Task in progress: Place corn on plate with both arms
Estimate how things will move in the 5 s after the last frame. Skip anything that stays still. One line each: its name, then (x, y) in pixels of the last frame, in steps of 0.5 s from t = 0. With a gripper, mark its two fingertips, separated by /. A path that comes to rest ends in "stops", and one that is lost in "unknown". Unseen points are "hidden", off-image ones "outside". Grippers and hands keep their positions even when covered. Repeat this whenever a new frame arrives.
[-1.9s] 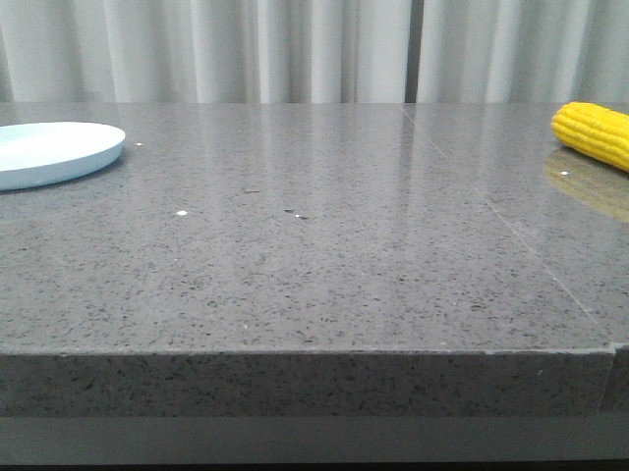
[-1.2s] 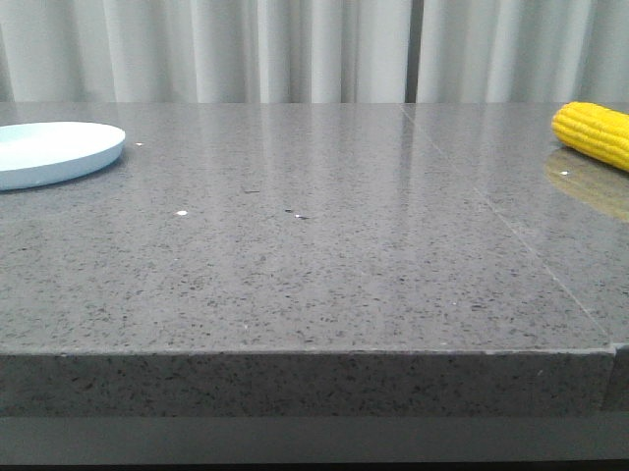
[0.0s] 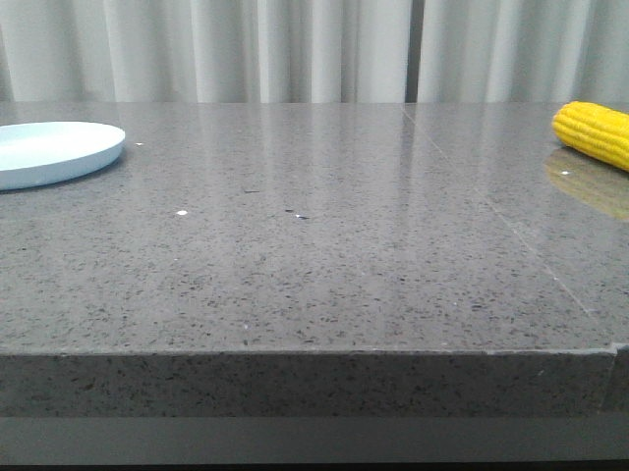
light blue plate: (24, 155) (24, 155) (24, 155) (24, 155) (24, 155) (24, 155) (24, 155) (28, 157) (68, 129) (253, 137) (273, 174)
robot's left gripper: outside outside outside outside outside outside outside outside outside (168, 69)/(170, 69) (205, 134)/(212, 132)

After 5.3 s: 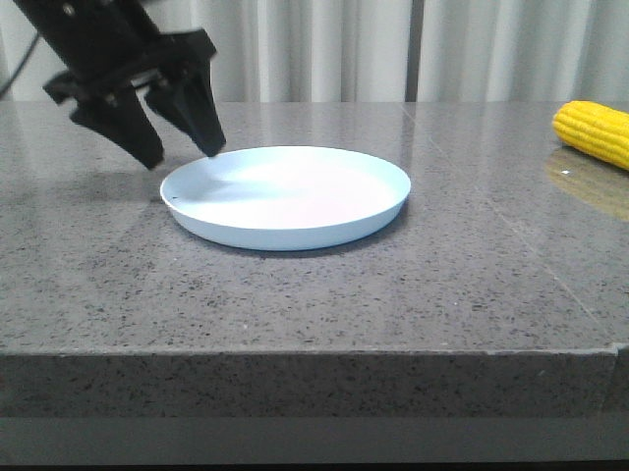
yellow corn cob: (613, 138) (613, 138) (613, 138) (613, 138) (613, 138) (613, 138) (613, 138) (613, 138) (589, 113) (449, 61) (312, 135)
robot's left gripper: (173, 122)/(218, 113) outside outside outside stops
robot's right gripper: outside outside outside outside outside outside (612, 111)/outside (594, 144)/outside (585, 121)/outside (391, 35)/(433, 38) (286, 153)/(330, 154)

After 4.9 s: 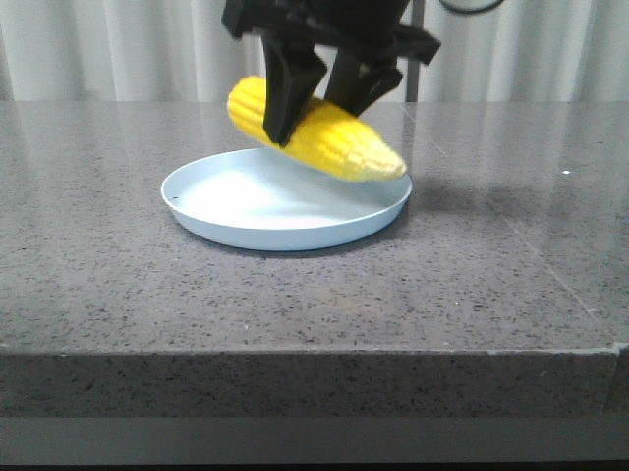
yellow corn cob: (313, 131) (306, 156) (305, 162) stops
robot's right gripper: (289, 137)/(333, 138) (268, 152)/(336, 154) outside outside outside outside outside stops

